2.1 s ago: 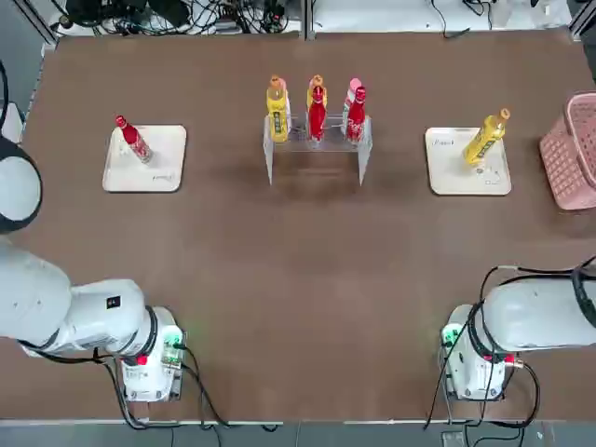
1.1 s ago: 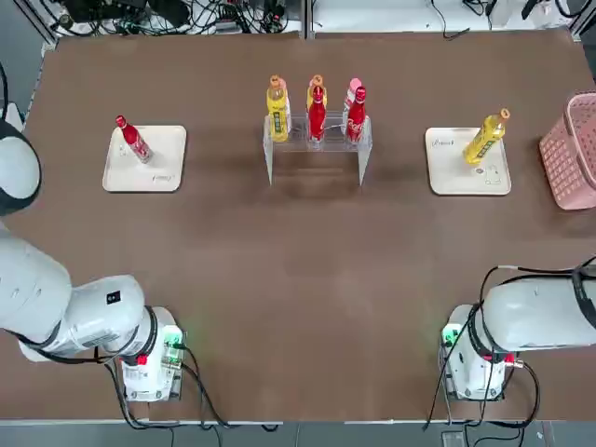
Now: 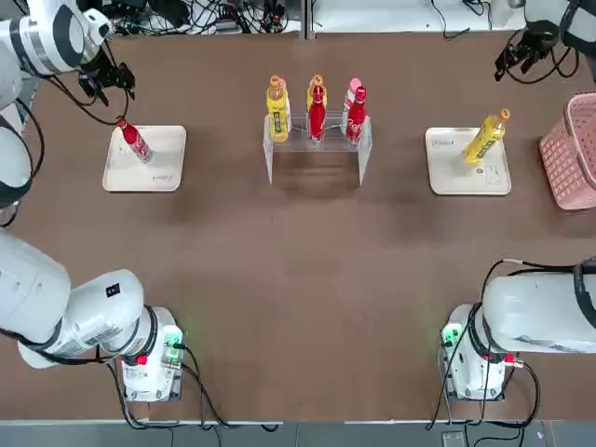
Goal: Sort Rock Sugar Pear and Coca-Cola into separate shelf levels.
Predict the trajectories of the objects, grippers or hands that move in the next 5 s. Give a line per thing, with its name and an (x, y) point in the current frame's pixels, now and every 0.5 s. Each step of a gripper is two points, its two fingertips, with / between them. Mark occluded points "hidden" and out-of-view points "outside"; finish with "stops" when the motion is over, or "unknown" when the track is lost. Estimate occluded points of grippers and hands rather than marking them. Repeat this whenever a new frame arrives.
red Coca-Cola bottle: (135, 141) (135, 141) (135, 141) (135, 140) (136, 140) (140, 124) (145, 104) (155, 83) (190, 62) (236, 70) (271, 93)
yellow pear drink bottle: (485, 139) (485, 139) (485, 139) (485, 139) (485, 139) (485, 139) (485, 139) (485, 138) (483, 132) (480, 113) (463, 87)
left gripper: (107, 106)/(133, 99) (109, 116)/(133, 109) (111, 122)/(133, 115) (115, 123)/(131, 118) (118, 125)/(130, 121) (123, 106)/(134, 102) (129, 83)/(140, 78) (139, 58)/(151, 53) (171, 33)/(185, 29) (218, 39)/(232, 35) (256, 63)/(271, 60)
right gripper: (496, 80)/(523, 74) (495, 96)/(519, 93) (493, 107)/(514, 105) (492, 112)/(513, 110) (492, 117)/(512, 115) (493, 118)/(510, 115) (495, 118)/(509, 115) (496, 118)/(508, 115) (494, 110)/(507, 107) (491, 86)/(504, 82) (473, 55)/(488, 50)

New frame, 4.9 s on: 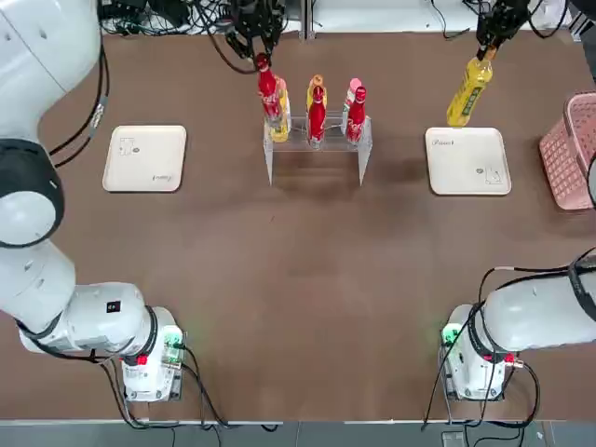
red Coca-Cola bottle: (270, 93) (274, 95) (285, 107) (282, 107) (279, 110) (278, 113) stops
yellow pear drink bottle: (470, 89) (434, 77) (405, 80) (393, 65) (378, 69) (367, 80) (361, 87) (356, 95) (354, 100) (353, 107) (351, 109)
left gripper: (255, 62)/(270, 60) (260, 64)/(275, 61) (274, 80)/(289, 76) (272, 80)/(286, 77) (270, 85)/(284, 82) (252, 74)/(270, 70) (222, 51)/(247, 46) (193, 29)/(224, 22) outside outside outside
right gripper: (481, 58)/(495, 52) (441, 45)/(456, 39) (410, 47)/(426, 43) (398, 29)/(415, 26) (380, 35)/(396, 33) (368, 50)/(383, 48) (362, 59)/(377, 58) (357, 69)/(371, 68) (356, 74)/(370, 73) (355, 84)/(369, 83) (358, 80)/(374, 80)

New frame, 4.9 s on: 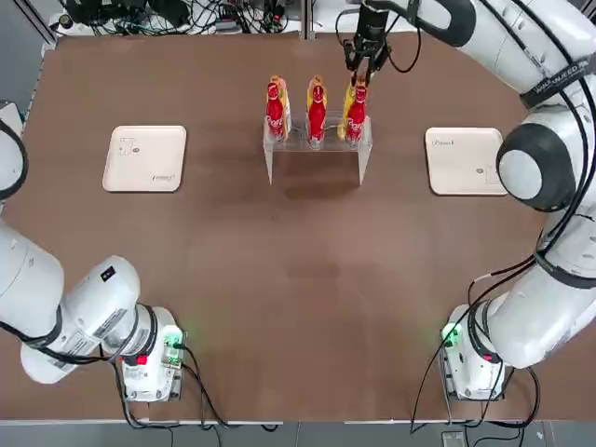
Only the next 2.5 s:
right gripper: (353, 85)/(368, 85) (379, 59)/(398, 59) (405, 33)/(428, 34) (436, 10)/(463, 11) outside outside

